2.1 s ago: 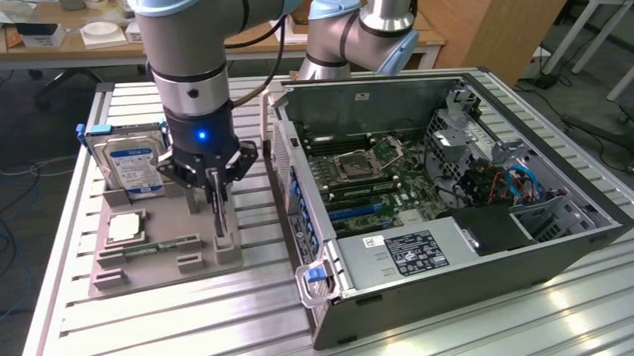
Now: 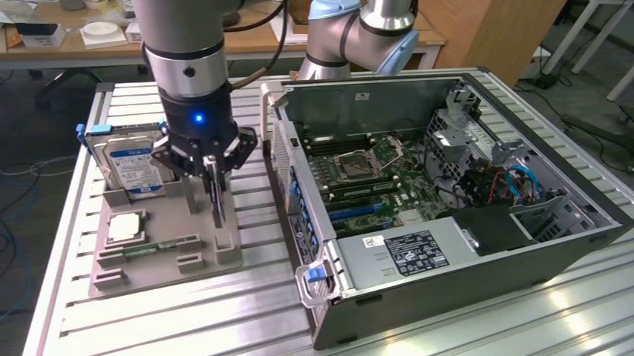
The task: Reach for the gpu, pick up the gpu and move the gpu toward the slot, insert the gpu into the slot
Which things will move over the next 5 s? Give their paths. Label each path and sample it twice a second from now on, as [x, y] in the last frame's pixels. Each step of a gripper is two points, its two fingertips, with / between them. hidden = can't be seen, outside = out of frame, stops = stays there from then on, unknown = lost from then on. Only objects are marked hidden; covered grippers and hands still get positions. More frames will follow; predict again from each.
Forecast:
graphics card: [215, 185] [214, 181] [213, 177] [212, 172] [212, 167] [211, 162] [210, 159] [210, 157] [210, 155] [209, 151] [209, 147]
gripper: [222, 188]/[211, 189] [222, 184]/[210, 186] [221, 180]/[209, 182] [220, 176]/[209, 178] [220, 172]/[208, 174] [219, 168]/[207, 170] [219, 165]/[206, 167] [218, 163]/[206, 165] [218, 162]/[206, 163] stops

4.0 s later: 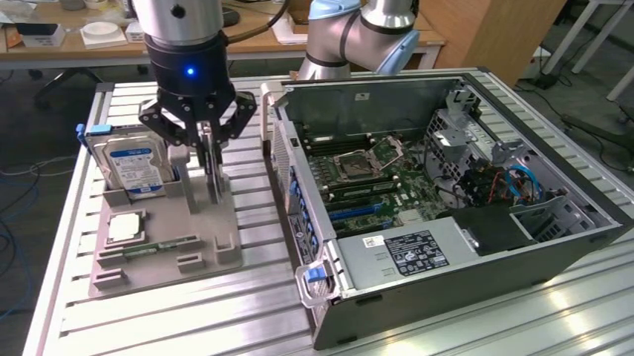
graphics card: [210, 155] [209, 151] [209, 147] [208, 143] [207, 138] [206, 132] [205, 124] [204, 119] [204, 117] stops
gripper: [218, 162]/[206, 163] [218, 160]/[205, 162] [217, 158]/[205, 159] [217, 154]/[204, 156] [216, 148]/[203, 150] [215, 141]/[201, 143] [214, 135]/[200, 136] [213, 129]/[199, 130] stops

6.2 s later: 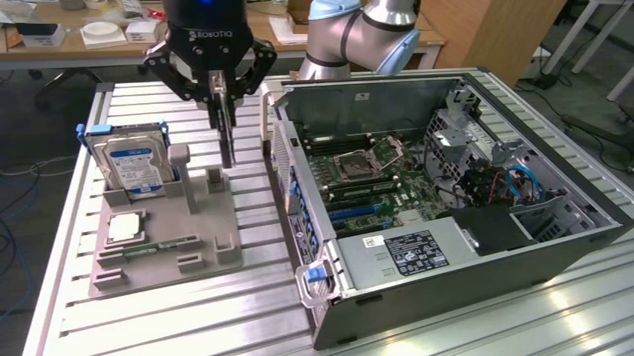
graphics card: [222, 112] [228, 111] [234, 110] [242, 110] [257, 109] [279, 107] [307, 104] [324, 103] [336, 102] [348, 101] [360, 100]
gripper: [230, 125]/[216, 127] [236, 125]/[222, 127] [241, 125]/[228, 126] [248, 124]/[234, 125] [262, 122]/[249, 124] [274, 121]/[261, 122] [304, 118]/[291, 119] [324, 116]/[312, 117] [337, 115]/[325, 116] [349, 113]/[337, 115] [360, 112]/[349, 114]

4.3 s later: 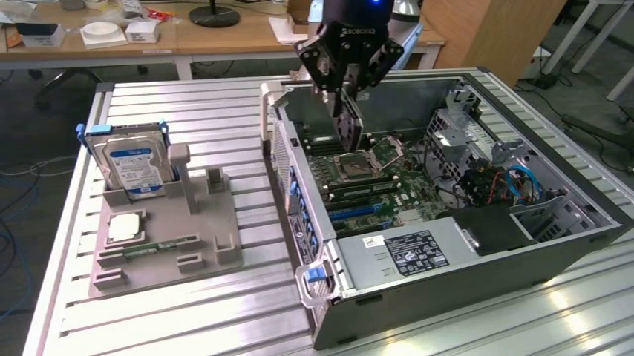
graphics card: [344, 102] [355, 101] [367, 100] [376, 99] [386, 98] [395, 97] [403, 96] [410, 96] [416, 96] stops
gripper: [344, 114]/[332, 115] [356, 113]/[345, 114] [366, 112]/[355, 113] [375, 111]/[364, 112] [386, 110]/[375, 111] [396, 109]/[385, 110] [407, 108]/[397, 109] [416, 107]/[406, 108] stops

